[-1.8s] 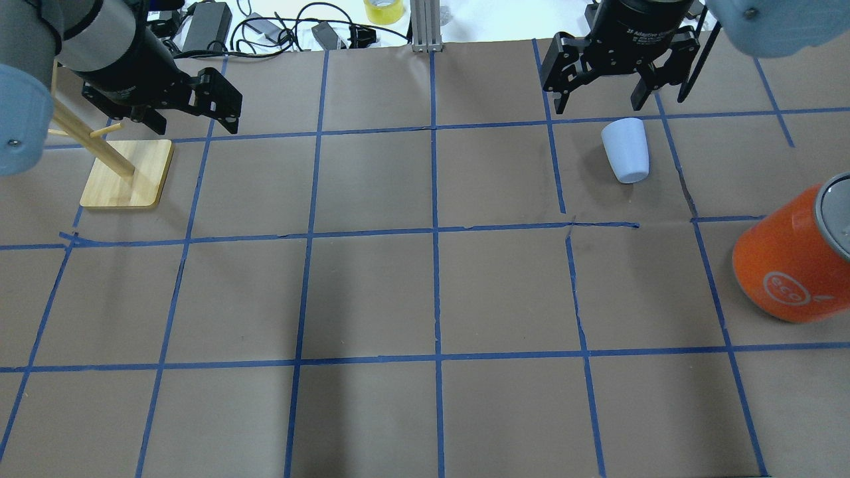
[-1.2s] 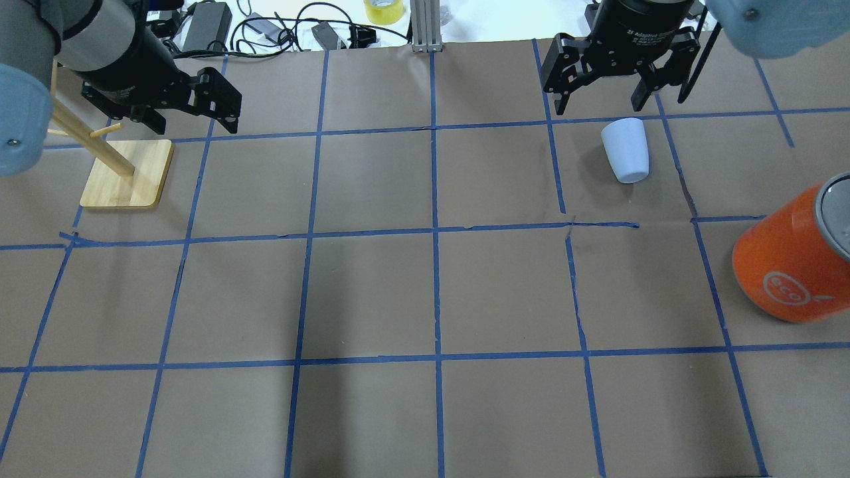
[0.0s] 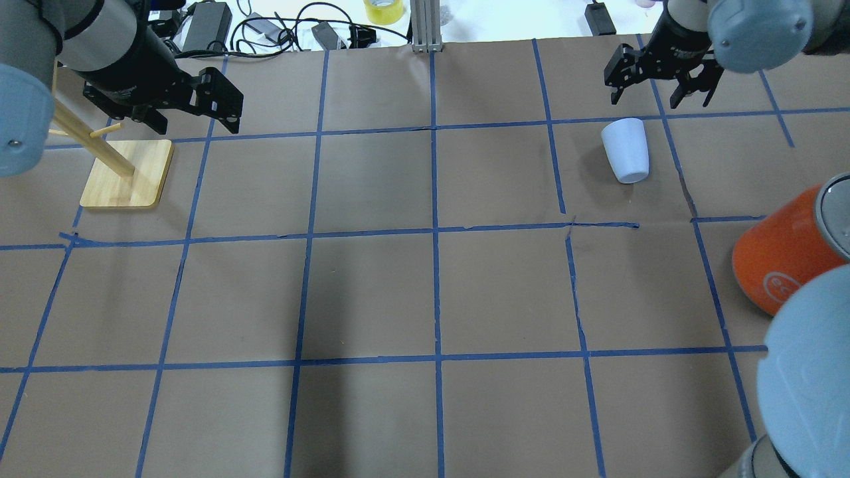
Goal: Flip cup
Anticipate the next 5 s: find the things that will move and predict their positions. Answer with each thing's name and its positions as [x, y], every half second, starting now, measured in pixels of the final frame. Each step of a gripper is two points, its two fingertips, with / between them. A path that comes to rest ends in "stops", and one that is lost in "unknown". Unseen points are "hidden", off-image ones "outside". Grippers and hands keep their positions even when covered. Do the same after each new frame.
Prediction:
pale blue cup: [626, 149] [623, 152] [615, 151] [595, 143] [514, 151] [459, 173] [412, 193] [408, 201] [404, 209] [400, 212] [396, 214]
robot's left gripper: [169, 129]/[234, 127] [169, 129]/[235, 127] [168, 129]/[234, 127] [168, 128]/[234, 126] [165, 129]/[231, 127] [158, 130]/[226, 129] [151, 132]/[218, 130] [150, 133]/[218, 131] [150, 134]/[217, 132] [152, 134]/[218, 131] [156, 142]/[222, 139]
robot's right gripper: [618, 97]/[673, 101] [605, 131]/[650, 135] [602, 149]/[641, 151] [591, 138]/[628, 139] [480, 149]/[515, 139] [404, 186]/[430, 159] [411, 211]/[413, 174] [409, 224]/[406, 189] [402, 227]/[401, 192] [403, 224]/[403, 180] [414, 185]/[419, 134]

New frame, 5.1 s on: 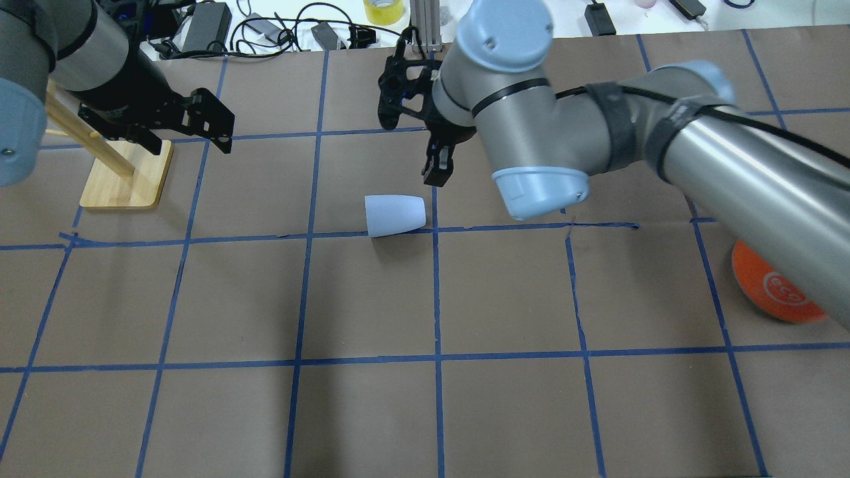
pale blue cup: [394, 215] [394, 215] [394, 215] [394, 215] [394, 215] [394, 215] [395, 214] [398, 209] [389, 179] [322, 163] [250, 127]
robot's left gripper: [165, 150]/[229, 147] [239, 167]/[288, 156] [318, 188]/[352, 170] [357, 197]/[387, 181] [370, 205]/[399, 189] [373, 211]/[403, 191] [381, 214]/[408, 194] [397, 203]/[402, 199] [397, 167]/[399, 165] [335, 154]/[337, 153] [266, 126]/[269, 126]
robot's right gripper: [432, 169]/[441, 115] [523, 145]/[559, 93] [547, 141]/[611, 110] [587, 112]/[661, 100] [586, 103]/[660, 107] [546, 110]/[623, 115] [557, 96]/[633, 103] [563, 97]/[638, 102] [564, 96]/[638, 101] [563, 98]/[637, 103] [561, 102]/[634, 107]

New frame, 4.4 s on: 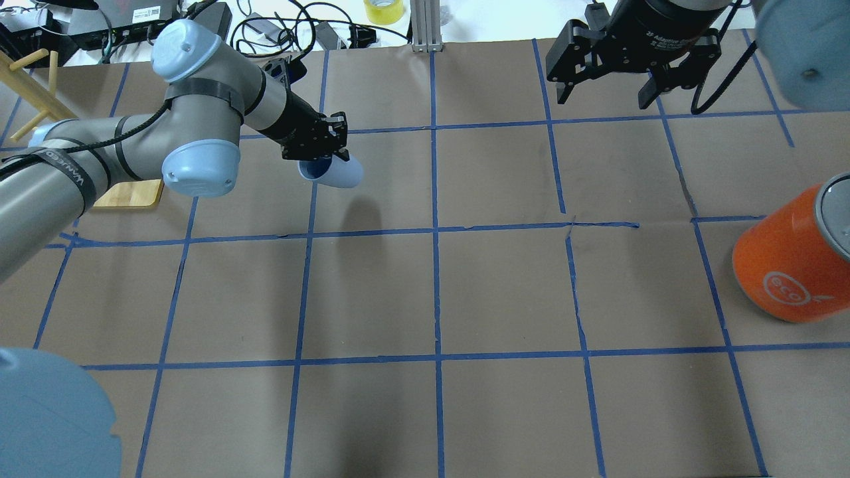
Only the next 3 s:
pale blue cup: [331, 167] [259, 131] [245, 131] [248, 136] [251, 141] stops
robot's left gripper: [346, 157]/[348, 156] [270, 126]/[273, 127] [253, 133]/[256, 134] [256, 146]/[258, 147] [236, 141]/[267, 147] [191, 127]/[247, 136] [165, 129]/[234, 135]

